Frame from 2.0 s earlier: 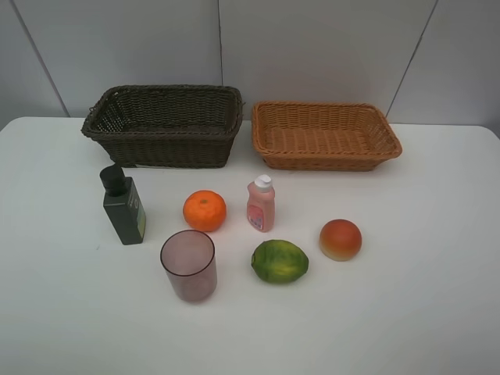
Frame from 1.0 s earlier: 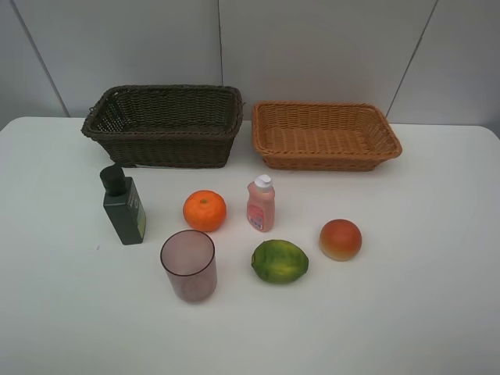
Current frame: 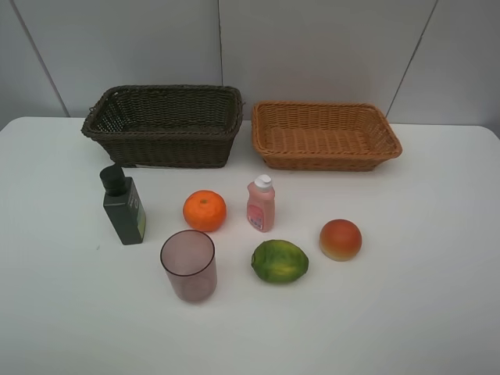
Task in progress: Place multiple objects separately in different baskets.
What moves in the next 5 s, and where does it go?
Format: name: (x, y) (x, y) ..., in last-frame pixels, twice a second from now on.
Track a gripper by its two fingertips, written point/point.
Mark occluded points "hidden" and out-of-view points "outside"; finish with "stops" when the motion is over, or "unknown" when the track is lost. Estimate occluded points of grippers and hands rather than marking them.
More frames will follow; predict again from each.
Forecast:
black robot gripper: outside outside outside (466, 191)/(498, 187) (440, 189)/(495, 184) (412, 187)/(484, 181) (380, 187)/(446, 179) (349, 196)/(411, 193) (319, 204)/(380, 211) (318, 220)/(378, 232) (312, 233)/(372, 245)

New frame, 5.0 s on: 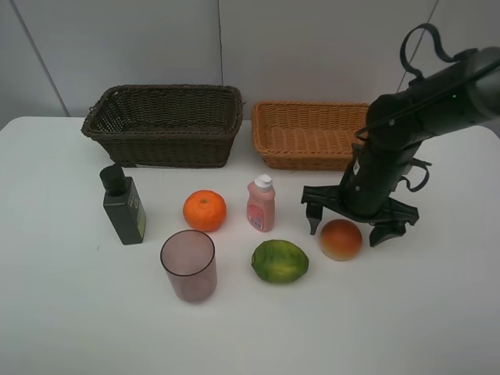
red-orange peach: (341, 240) (344, 241) (346, 243) (348, 199) (350, 113) (341, 100) (337, 93) (334, 102) (331, 115) (329, 127) (328, 132)
black robot gripper: (312, 234)/(372, 246) (323, 242)/(364, 249) (324, 244)/(366, 251) (326, 203)/(367, 205) (329, 122)/(369, 115) (323, 107)/(358, 101) (320, 99)/(353, 94) (318, 107)/(351, 102) (315, 118)/(350, 113) (312, 130)/(349, 125) (312, 127)/(355, 122)

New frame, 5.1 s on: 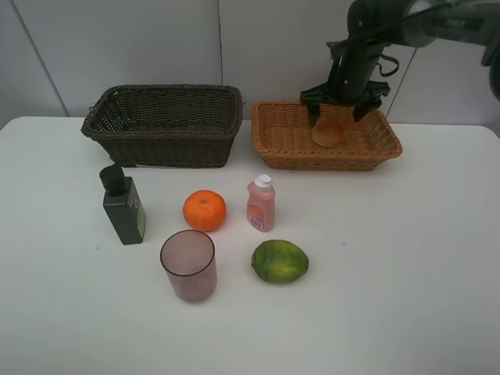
small pink bottle with white cap: (261, 204) (261, 204) (261, 204) (261, 204) (261, 204) (261, 204) (261, 204) (261, 204) (261, 204) (261, 204) (255, 168)
black robot gripper: (312, 127)/(356, 121) (304, 104)/(354, 97) (284, 85)/(338, 76) (260, 80)/(316, 71) (239, 88)/(297, 79) (245, 134)/(301, 119) (256, 192)/(306, 169) (250, 207)/(296, 181) (243, 214)/(286, 185) (252, 210)/(276, 193) (249, 170)/(268, 158)

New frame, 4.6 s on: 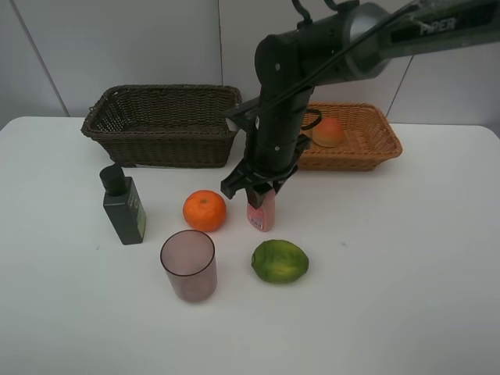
small pink bottle with white cap: (261, 204) (252, 154) (236, 91) (201, 82) (196, 103) (189, 121) (162, 122) (152, 127) stops
black robot gripper: (256, 208)/(273, 196) (246, 156)/(266, 143) (229, 90)/(252, 78) (194, 80)/(211, 74) (189, 101)/(205, 96) (183, 120)/(202, 114) (179, 113)/(221, 102) (212, 109)/(254, 94) (252, 145)/(291, 123) (293, 196)/(327, 167) (325, 241)/(345, 209)

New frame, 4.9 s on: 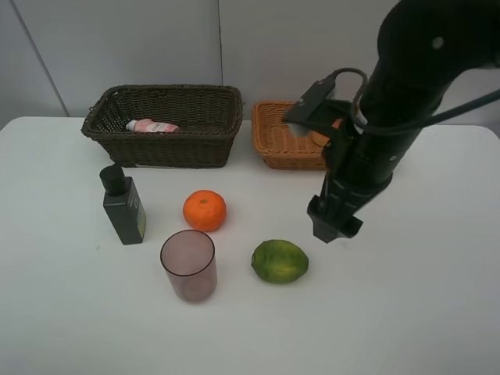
green mango: (280, 261) (280, 261) (280, 261) (280, 261) (280, 261) (280, 261) (280, 262) (280, 264) (281, 265) (282, 257) (286, 209)
black robot gripper: (325, 241)/(345, 209) (325, 241)/(346, 209) (322, 242)/(343, 211) (303, 254)/(322, 222) (296, 282)/(306, 242) (286, 294)/(296, 251) (282, 297)/(292, 255) (281, 291)/(290, 257) (282, 291)/(290, 258) (282, 284)/(293, 250) (278, 234)/(301, 205)

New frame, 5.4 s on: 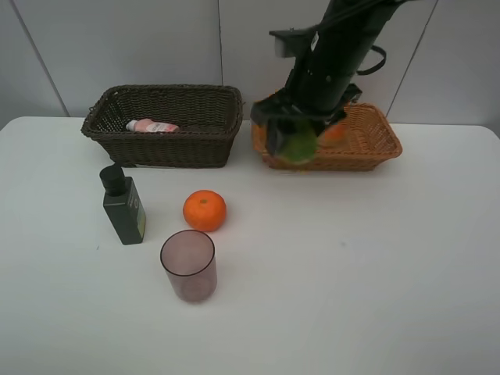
green mango: (295, 141) (309, 106) (301, 112) (296, 128) (294, 125) (284, 135) (292, 134) (296, 134) stops
black robot gripper: (273, 155)/(316, 136) (289, 113)/(330, 106) (283, 115)/(320, 112) (278, 132)/(316, 130) (271, 133)/(319, 130) (253, 145)/(299, 138) (211, 186)/(257, 163) (186, 211)/(233, 181) (183, 216)/(232, 191) (179, 217)/(229, 192) (184, 229)/(231, 204)

